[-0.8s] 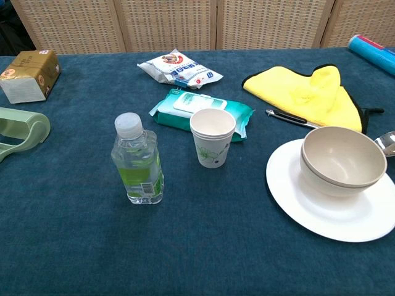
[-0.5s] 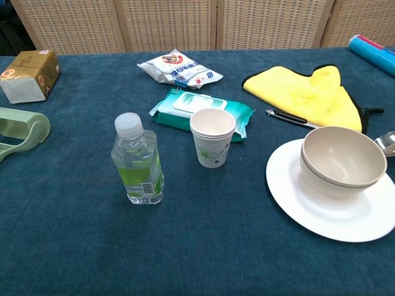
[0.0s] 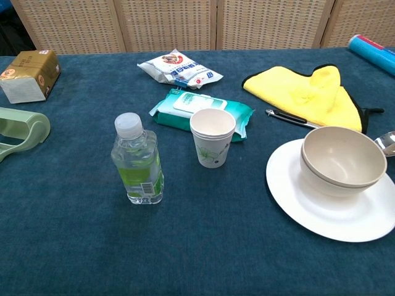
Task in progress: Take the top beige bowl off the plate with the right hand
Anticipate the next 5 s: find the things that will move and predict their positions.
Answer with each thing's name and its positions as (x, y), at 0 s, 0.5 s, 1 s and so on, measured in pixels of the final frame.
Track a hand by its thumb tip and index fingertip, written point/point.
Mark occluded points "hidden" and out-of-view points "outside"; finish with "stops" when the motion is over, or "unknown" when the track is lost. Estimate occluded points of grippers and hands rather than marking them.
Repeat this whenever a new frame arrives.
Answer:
beige bowl: (343, 158) (343, 158) (343, 158) (343, 158) (331, 158) (330, 146) (319, 153) (291, 180) (243, 223) (231, 231) (232, 227)
beige bowl: (340, 165) (340, 165) (340, 165) (340, 165) (329, 164) (327, 165) hidden hidden (327, 165) stops
black and silver robot hand: outside (389, 197)/(362, 168) (371, 195)/(349, 174) (357, 192)/(341, 179) (354, 186)/(350, 180) (356, 170)/(355, 164) (357, 179)/(355, 174) (342, 210)/(338, 205) (289, 246)/(284, 244) (273, 241)/(244, 232) (299, 176)/(244, 154)

